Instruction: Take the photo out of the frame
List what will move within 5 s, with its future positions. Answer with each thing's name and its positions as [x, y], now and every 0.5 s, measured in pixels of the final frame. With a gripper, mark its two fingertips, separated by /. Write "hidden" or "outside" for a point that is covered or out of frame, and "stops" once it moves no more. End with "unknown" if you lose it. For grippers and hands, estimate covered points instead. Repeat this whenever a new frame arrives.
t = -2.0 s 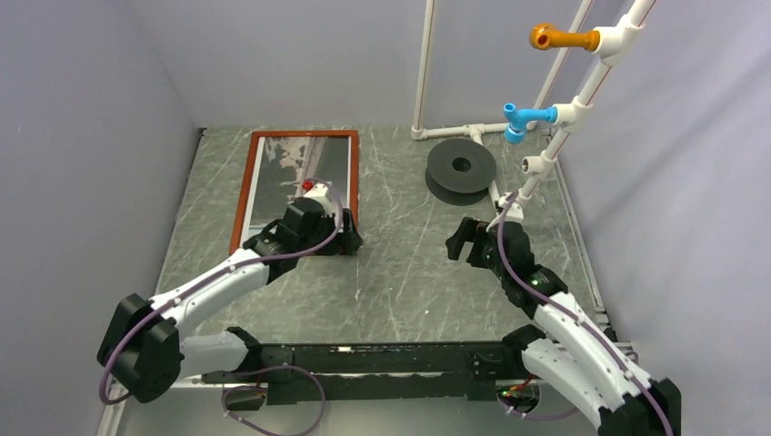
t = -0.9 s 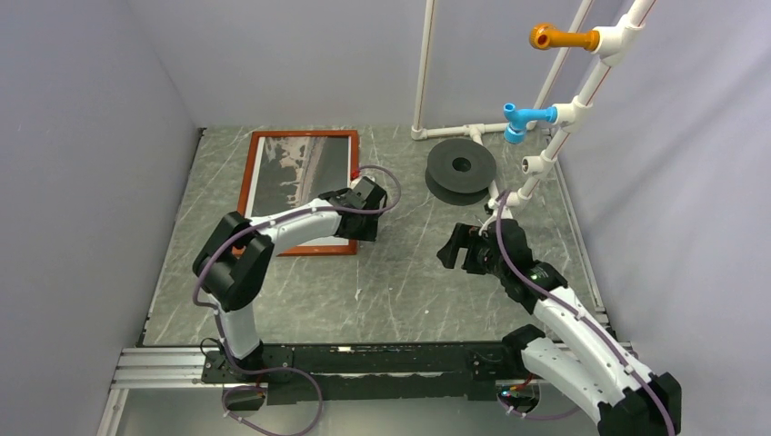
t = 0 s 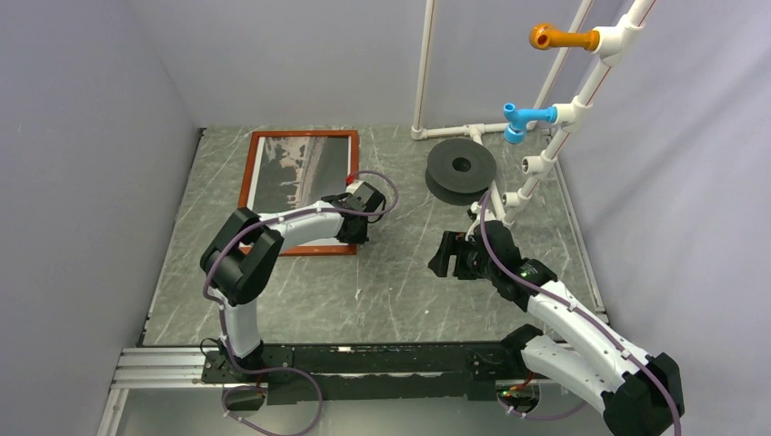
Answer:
wooden picture frame: [299, 191] [304, 193] [314, 201] [319, 207] [317, 208] [316, 206] [318, 207] [323, 206] [322, 203] [313, 197] [311, 189]
robot's left gripper: [351, 240]/[356, 240] [351, 244]/[353, 244] [352, 261]/[354, 261] [355, 264]/[357, 264] [347, 265]/[352, 265] [335, 248]/[366, 259] [330, 253]/[361, 271] [329, 255]/[340, 261] [326, 250]/[333, 254] [306, 233]/[315, 237] [291, 215]/[300, 216]
robot's right gripper: [430, 264]/[456, 265] [418, 259]/[442, 262] [377, 228]/[397, 238] [359, 231]/[372, 238] [352, 228]/[358, 232] [347, 223]/[354, 227] [352, 223]/[358, 228] [355, 220]/[361, 225] [363, 201]/[388, 214] [415, 185]/[451, 193] [417, 211]/[453, 216]

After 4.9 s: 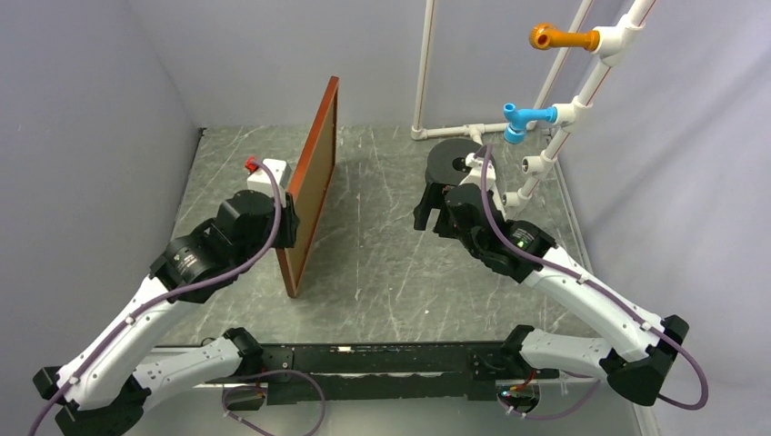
wooden picture frame: [310, 189] [323, 184] [326, 191] [338, 195] [344, 200] [346, 205] [346, 210] stops
robot's left gripper: [290, 217]/[300, 218] [291, 209]/[298, 208] [286, 233]/[289, 230] [295, 245]/[298, 241] [303, 255]/[306, 251] [302, 261]/[308, 254] [286, 276]/[306, 257] [304, 268]/[329, 259] [341, 273]/[360, 274] [338, 276]/[358, 279] [339, 277]/[358, 280]
robot's right gripper: [417, 209]/[454, 214] [418, 219]/[454, 223] [420, 226]/[456, 230] [422, 232]/[457, 235] [427, 237]/[463, 239] [439, 249]/[474, 251] [442, 246]/[476, 250] [497, 245]/[522, 269] [512, 241]/[532, 267] [494, 240]/[513, 263] [482, 250]/[497, 262]

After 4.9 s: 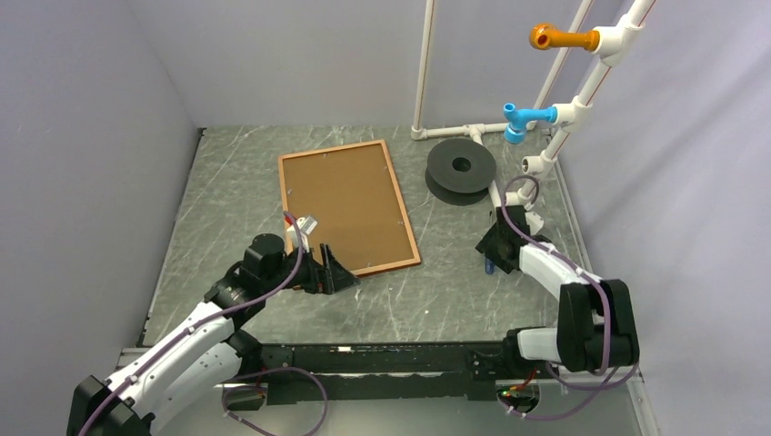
blue and red screwdriver: [489, 247] [476, 246] [426, 262] [388, 282] [370, 290] [357, 285] [351, 280] [365, 265] [380, 278] [379, 295] [373, 296]
robot's left gripper: [339, 277]/[359, 280] [337, 278]/[356, 280] [349, 290]/[363, 281] [372, 283]/[383, 273] [370, 271]/[372, 269] [363, 267]/[364, 266] [352, 264]/[352, 263] [352, 274]/[353, 261] [345, 257]/[363, 264] [373, 285]/[380, 319] [371, 296]/[373, 304]
robot's right gripper: [482, 250]/[498, 263] [475, 258]/[477, 259] [426, 271]/[430, 272] [385, 296]/[389, 295] [371, 303]/[374, 302] [360, 304]/[378, 292] [357, 295]/[371, 287] [368, 283]/[374, 280] [402, 283]/[407, 281] [390, 308]/[393, 305] [383, 306]/[387, 302]

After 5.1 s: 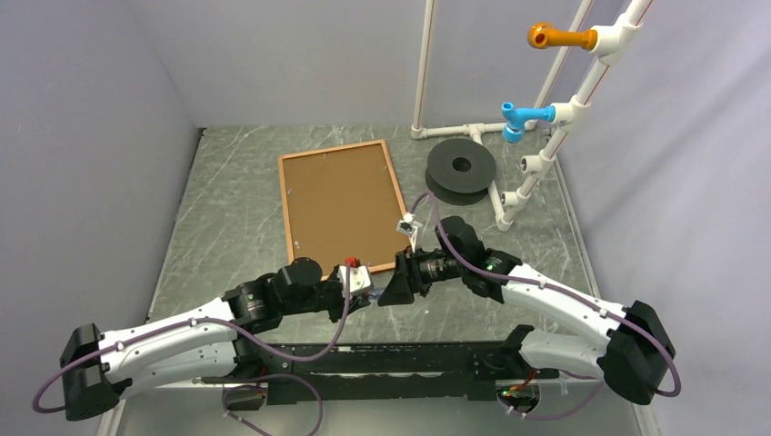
robot's left gripper: [368, 293]/[370, 301] [373, 283]/[377, 290] [375, 278]/[379, 283] [350, 268]/[372, 282] [326, 284]/[349, 287] [341, 296]/[361, 298] [343, 295]/[363, 297] [343, 294]/[363, 295] [339, 292]/[360, 293] [327, 287]/[350, 287] [315, 276]/[341, 276]
robot's right gripper: [379, 301]/[387, 295] [364, 278]/[375, 276] [366, 269]/[376, 268] [389, 245]/[396, 245] [399, 202]/[407, 201] [395, 193]/[403, 191] [393, 191]/[401, 189] [398, 201]/[406, 199] [395, 195]/[403, 192] stops

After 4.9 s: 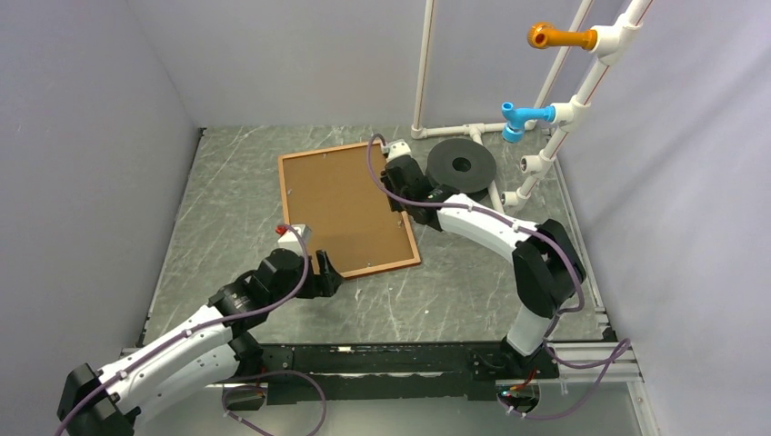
wooden picture frame: [346, 212] [346, 212] [346, 212] [346, 212] [346, 212] [341, 216] [328, 228] [329, 229] [322, 222] [322, 222] [324, 246]
blue and red screwdriver: hidden [416, 216] [431, 265] [435, 274] [438, 277] [437, 278] [434, 278] [435, 252] [428, 223] [430, 231] [420, 215]
robot's left gripper: [316, 277]/[342, 277] [291, 267]/[321, 262] [276, 269]/[304, 256] [275, 248]/[297, 236] [287, 234]/[294, 231] [286, 248]/[286, 248] [284, 274]/[284, 274] [298, 280]/[309, 269] [329, 277]/[348, 277] [343, 286]/[361, 290] [389, 292]/[406, 294]
robot's right gripper: [392, 198]/[399, 195] [410, 205]/[418, 203] [428, 255]/[435, 254] [434, 263]/[441, 261] [437, 266]/[444, 265] [438, 269]/[445, 268] [432, 268]/[439, 268] [435, 241]/[443, 243] [423, 209]/[430, 211] [429, 219]/[437, 220] [417, 200]/[424, 202]

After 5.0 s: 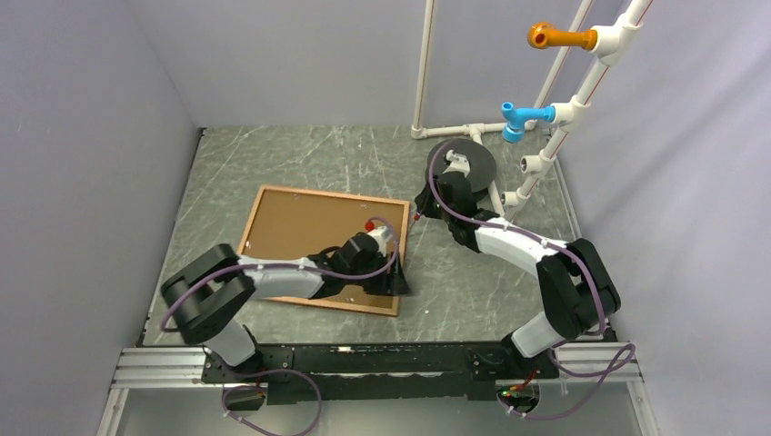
blue and red screwdriver: [419, 213] [435, 220] [418, 229] [404, 221] [402, 204] [398, 193] [396, 196] [396, 205] [395, 214] [418, 245] [438, 275]
robot's left gripper: [394, 292]/[411, 293] [385, 284]/[403, 286] [346, 329]/[361, 331] [334, 318]/[356, 316] [329, 303]/[351, 302] [337, 305]/[358, 304] [338, 305]/[359, 304] [340, 304]/[361, 304] [342, 305]/[363, 304] [328, 296]/[352, 298] [326, 285]/[351, 299]
robot's right gripper: [417, 199]/[425, 200] [437, 207]/[445, 207] [403, 215]/[411, 213] [388, 222]/[396, 219] [398, 187]/[406, 186] [390, 177]/[398, 176] [391, 185]/[399, 183] [391, 188]/[398, 187] [387, 192]/[394, 191] [409, 224]/[416, 223] [436, 259]/[443, 258]

